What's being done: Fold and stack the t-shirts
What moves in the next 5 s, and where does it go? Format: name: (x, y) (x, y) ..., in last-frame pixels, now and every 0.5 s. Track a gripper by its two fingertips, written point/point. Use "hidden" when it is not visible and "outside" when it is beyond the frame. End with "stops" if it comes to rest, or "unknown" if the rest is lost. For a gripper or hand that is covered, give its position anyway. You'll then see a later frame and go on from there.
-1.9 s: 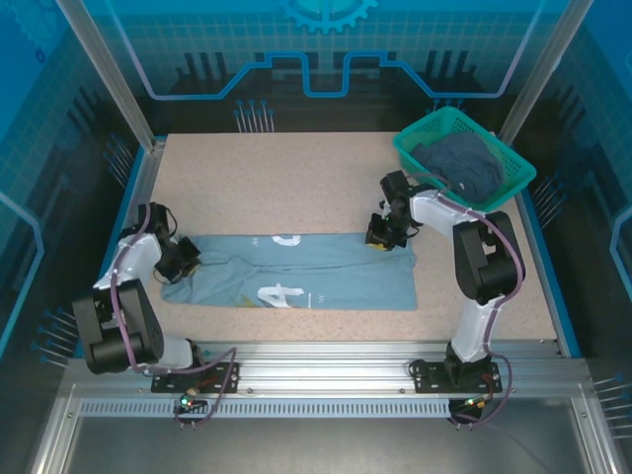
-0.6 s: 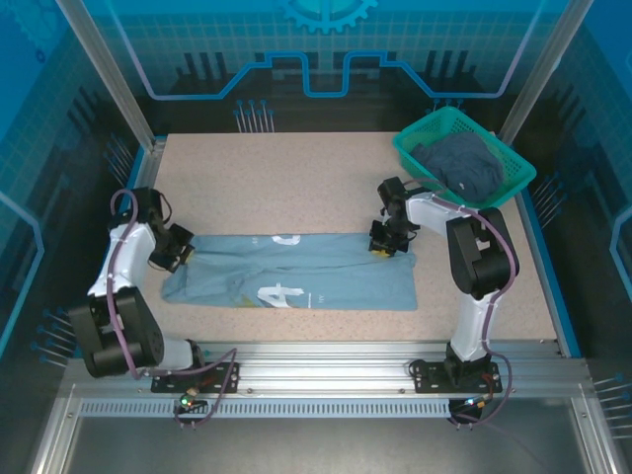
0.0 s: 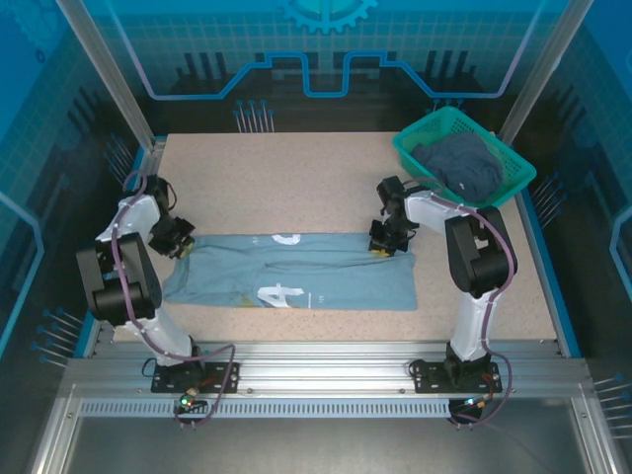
light blue printed t-shirt: (291, 271) (291, 271) (291, 271) (289, 270) (289, 270) (304, 249) (331, 233) (338, 231) (338, 231) (320, 229) (315, 229)
robot's left gripper: (183, 254)/(187, 250) (188, 239)/(196, 231) (216, 257)/(216, 256) (206, 252)/(213, 245) (233, 280)/(234, 279) (239, 249)/(240, 248) (299, 179)/(301, 176) (291, 181)/(294, 176) (306, 215)/(307, 211) (279, 203)/(282, 198) (293, 200)/(296, 196)
robot's right gripper: (375, 253)/(379, 254) (382, 248)/(386, 249) (390, 263)/(393, 264) (395, 257)/(399, 258) (378, 254)/(383, 255) (390, 246)/(395, 247) (387, 286)/(393, 288) (370, 234)/(376, 236) (361, 238)/(367, 240) (338, 251)/(344, 253) (344, 233)/(350, 237)

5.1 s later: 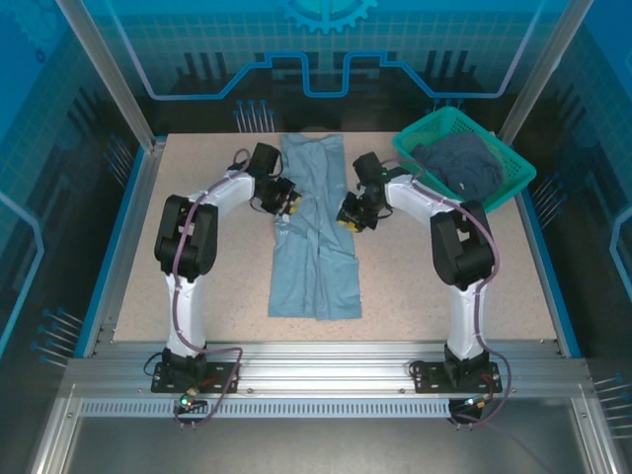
light blue printed t-shirt: (315, 229) (315, 229) (314, 233) (312, 236) (311, 239) (311, 239) (311, 238) (311, 239) (312, 234) (311, 218) (311, 208)
robot's left gripper: (295, 209)/(298, 204) (281, 249)/(285, 243) (290, 306)/(294, 301) (273, 313)/(282, 305) (260, 339)/(270, 329) (261, 339)/(271, 330) (273, 333)/(277, 329) (280, 319)/(280, 318) (277, 314)/(278, 313) (280, 247)/(281, 247) (275, 219)/(276, 219)
robot's right gripper: (340, 225)/(346, 228) (341, 234)/(347, 236) (341, 306)/(348, 307) (340, 305)/(350, 307) (360, 325)/(373, 328) (349, 314)/(362, 318) (348, 317)/(354, 319) (353, 318)/(353, 318) (352, 315)/(352, 315) (346, 254)/(346, 254) (341, 223)/(341, 223)

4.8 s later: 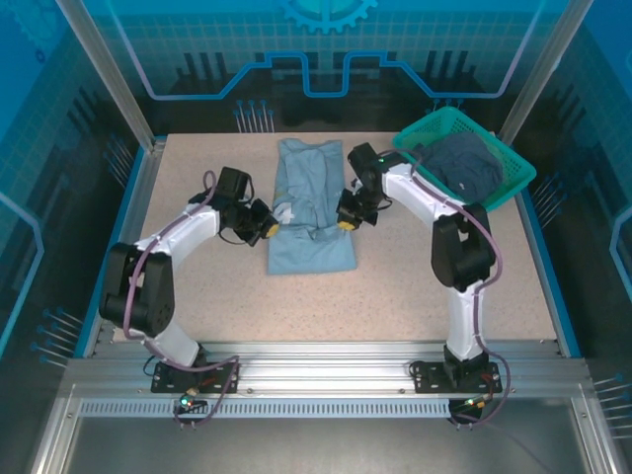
robot's left gripper: (275, 229)/(276, 229) (276, 209)/(277, 208) (272, 217)/(277, 211) (303, 237)/(304, 235) (300, 238)/(301, 236) (287, 213)/(290, 208) (285, 217)/(287, 215) (274, 216)/(276, 213) (258, 237)/(266, 224) (264, 275)/(270, 264) (272, 257)/(277, 248)
robot's right gripper: (342, 228)/(342, 228) (342, 216)/(345, 217) (346, 209)/(353, 213) (329, 233)/(329, 234) (323, 207)/(325, 208) (328, 195)/(334, 199) (338, 209)/(341, 211) (340, 213)/(345, 216) (349, 216)/(362, 224) (345, 249)/(359, 259) (343, 255)/(349, 259)

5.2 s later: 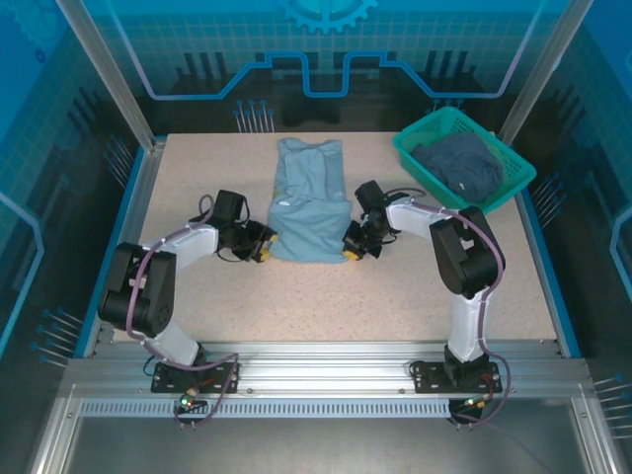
light blue printed t-shirt: (310, 202) (310, 202) (310, 202) (310, 226) (311, 244) (315, 240) (316, 234) (315, 230) (315, 227) (288, 215) (278, 211)
robot's left gripper: (269, 253)/(275, 241) (266, 264)/(273, 252) (271, 254)/(274, 250) (270, 264)/(270, 264) (272, 306)/(273, 305) (273, 250)/(274, 249) (271, 204)/(271, 203) (263, 205)/(268, 195) (306, 234)/(309, 228) (270, 217)/(273, 211) (274, 204)/(278, 195)
robot's right gripper: (347, 256)/(347, 256) (347, 257)/(347, 257) (348, 257)/(348, 257) (350, 259)/(350, 259) (350, 303)/(350, 303) (358, 249)/(358, 249) (341, 197)/(341, 197) (337, 177)/(350, 187) (337, 219)/(339, 221) (306, 215)/(311, 218) (320, 186)/(328, 192)

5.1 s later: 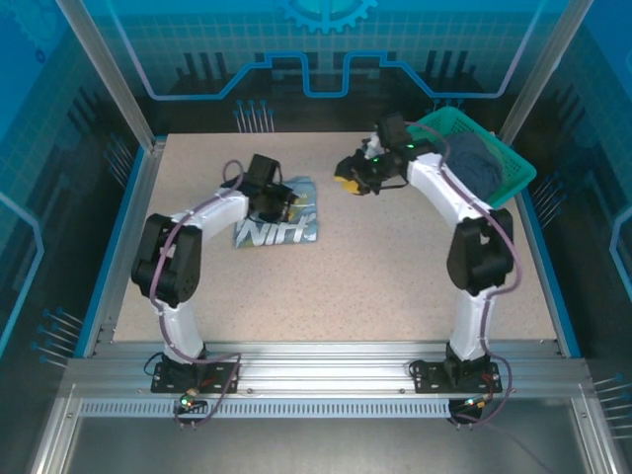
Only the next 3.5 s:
light blue printed t-shirt: (278, 211) (266, 204) (232, 178) (204, 157) stops
robot's left gripper: (290, 213)/(294, 204) (269, 211)/(270, 204) (210, 167)/(211, 162) (209, 160)/(212, 147) (175, 133)/(189, 102) (175, 198)/(209, 179) (184, 239)/(218, 229) (191, 233)/(225, 227)
robot's right gripper: (333, 180)/(341, 187) (360, 200)/(367, 207) (374, 207)/(382, 216) (377, 204)/(388, 216) (402, 145)/(427, 167) (426, 173)/(461, 187) (424, 241)/(460, 242) (417, 219)/(451, 218)

